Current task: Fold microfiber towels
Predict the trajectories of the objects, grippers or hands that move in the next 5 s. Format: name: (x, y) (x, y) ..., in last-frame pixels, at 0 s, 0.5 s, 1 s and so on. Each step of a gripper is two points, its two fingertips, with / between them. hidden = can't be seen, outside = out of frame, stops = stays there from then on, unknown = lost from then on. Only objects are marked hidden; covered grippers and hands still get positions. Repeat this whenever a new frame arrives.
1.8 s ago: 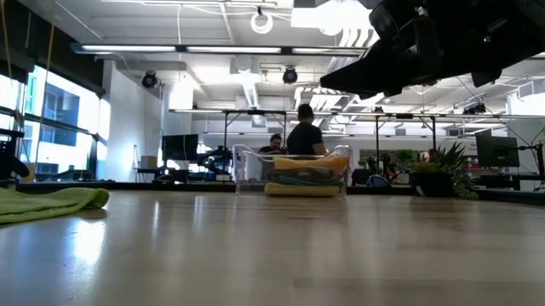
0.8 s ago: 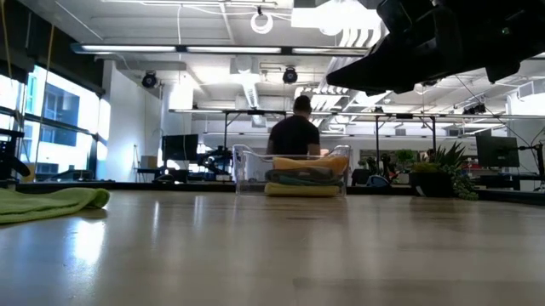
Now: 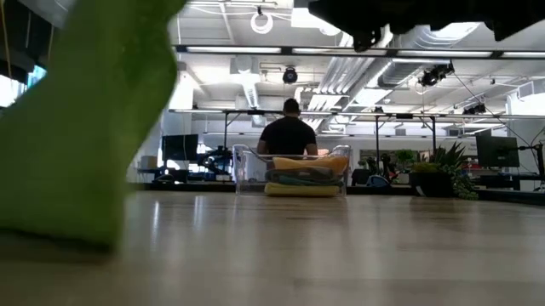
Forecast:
green microfiber towel: (72, 140) (153, 144) (166, 138) (217, 143) (310, 137) (308, 166) (271, 204) (264, 215) stops
robot's left gripper: outside outside outside outside (13, 18)/(12, 18) outside (17, 67)/(12, 66) (106, 117)/(106, 117) (281, 133)/(281, 131) (326, 171)/(338, 171) (338, 197)/(356, 198)
robot's right gripper: outside/(313, 10) outside/(238, 3) (216, 9)/(216, 11) outside outside (181, 72)/(181, 72) (244, 36)/(234, 45) (348, 115)/(348, 115) (378, 175)/(378, 175) (368, 198)/(368, 198) (364, 194)/(364, 194)

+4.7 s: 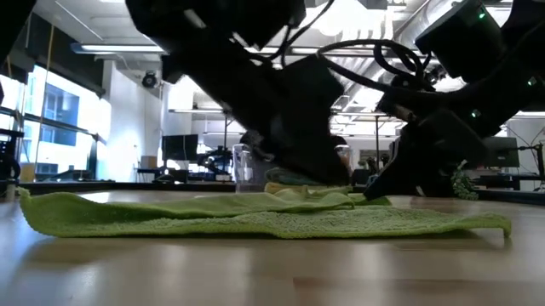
green microfiber towel: (264, 215) (265, 215) (268, 213) (272, 211) (280, 213) (290, 216) (292, 219) (294, 221) (295, 220) (302, 218) (314, 215)
robot's left gripper: (330, 183)/(346, 183) (331, 203)/(344, 206) (336, 179)/(336, 179) (277, 131)/(277, 131) (225, 126)/(225, 126) (207, 172)/(208, 172) (193, 166)/(194, 169) (194, 176)/(194, 176) (197, 173)/(197, 173) (226, 162)/(226, 162) (233, 180)/(233, 180)
robot's right gripper: (366, 197)/(366, 197) (363, 193)/(363, 193) (372, 204)/(372, 204) (396, 215)/(396, 215) (425, 223)/(425, 223) (420, 219)/(420, 219) (392, 156)/(390, 162) (377, 187)/(382, 191) (371, 204)/(372, 204) (381, 172)/(381, 172) (398, 185)/(398, 185)

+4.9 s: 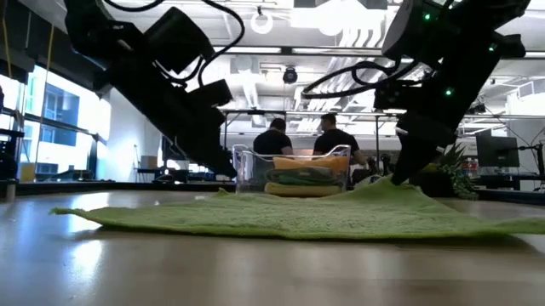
green microfiber towel: (312, 215) (323, 213) (327, 212) (325, 213) (315, 217) (307, 217) (307, 217) (306, 216) (300, 211) (282, 193) (281, 184)
robot's left gripper: (235, 175)/(235, 175) (222, 191)/(222, 191) (216, 184)/(216, 184) (245, 188)/(245, 188) (219, 200)/(219, 200) (208, 173)/(210, 170) (216, 188)/(223, 181) (217, 195)/(219, 192) (232, 181)/(232, 181) (241, 117)/(241, 117) (243, 96)/(243, 96)
robot's right gripper: (394, 183)/(394, 183) (404, 192)/(404, 192) (397, 182)/(400, 178) (401, 182)/(401, 183) (409, 198)/(409, 198) (418, 187)/(421, 192) (394, 185)/(409, 196) (391, 185)/(405, 195) (394, 187)/(404, 195) (397, 180)/(401, 184) (378, 168)/(370, 172)

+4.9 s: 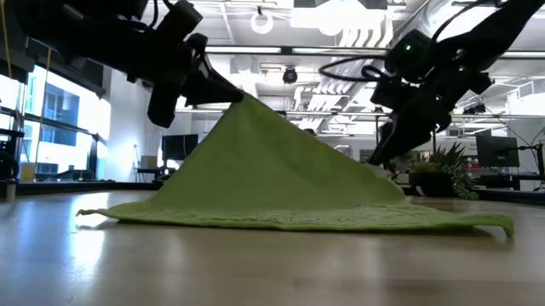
green microfiber towel: (281, 184) (281, 184) (281, 185) (278, 186) (284, 181) (284, 176) (276, 180) (267, 192) (257, 206) stops
robot's left gripper: (243, 98)/(243, 98) (241, 98)/(241, 98) (239, 102)/(239, 102) (227, 110)/(227, 110) (208, 117)/(208, 117) (174, 117)/(174, 117) (125, 135)/(125, 135) (88, 140)/(87, 141) (80, 118)/(48, 119) (59, 142)/(58, 142) (76, 189)/(35, 196)
robot's right gripper: (375, 161)/(368, 165) (393, 177)/(382, 185) (405, 191)/(402, 192) (382, 164)/(382, 164) (384, 141)/(384, 141) (396, 124)/(396, 124) (423, 163)/(423, 163) (435, 172)/(433, 173) (452, 163)/(430, 173) (454, 195)/(435, 198) (426, 192)/(426, 192)

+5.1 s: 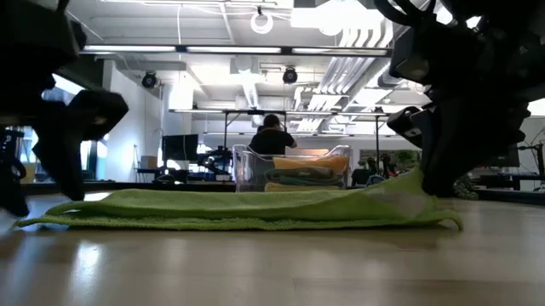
green microfiber towel: (258, 208) (257, 207) (252, 200) (248, 204) (250, 206) (253, 208) (258, 208) (251, 209) (248, 210) (246, 212) (243, 214)
robot's left gripper: (79, 198)/(31, 210) (72, 218)/(69, 219) (73, 167)/(72, 168) (67, 172)/(48, 173) (55, 120)/(10, 110) (137, 153)/(137, 152) (153, 201)/(153, 201) (147, 204)/(147, 204) (188, 175)/(188, 175) (150, 210)/(150, 210) (124, 215)/(124, 215)
robot's right gripper: (427, 191)/(426, 191) (426, 188)/(426, 188) (427, 186)/(427, 186) (452, 196)/(430, 193) (438, 144)/(414, 146) (361, 162)/(361, 163) (373, 201)/(373, 201) (329, 171)/(329, 171) (365, 194)/(365, 194) (387, 199)/(387, 199) (358, 209)/(358, 209)

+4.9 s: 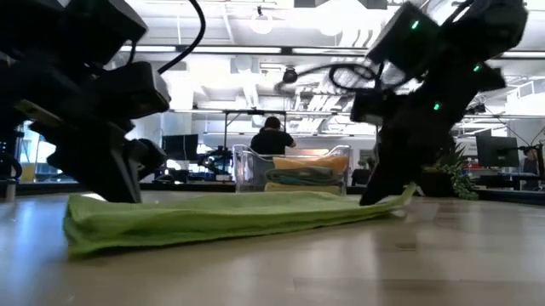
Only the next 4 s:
green microfiber towel: (241, 214) (253, 214) (264, 215) (272, 215) (311, 216) (339, 218) (339, 218) (334, 218) (308, 213)
robot's left gripper: (132, 217)/(132, 217) (139, 218)/(139, 218) (139, 188)/(139, 188) (135, 224)/(135, 224) (200, 233)/(200, 233) (204, 187)/(204, 187) (171, 173)/(159, 172) (178, 174)/(160, 173) (192, 161)/(148, 171)
robot's right gripper: (363, 203)/(363, 203) (334, 197)/(334, 197) (326, 165)/(326, 165) (341, 150)/(341, 150) (391, 115)/(386, 119) outside/(473, 163) (515, 249)/(445, 216) (480, 247)/(468, 242) (413, 200)/(412, 200)

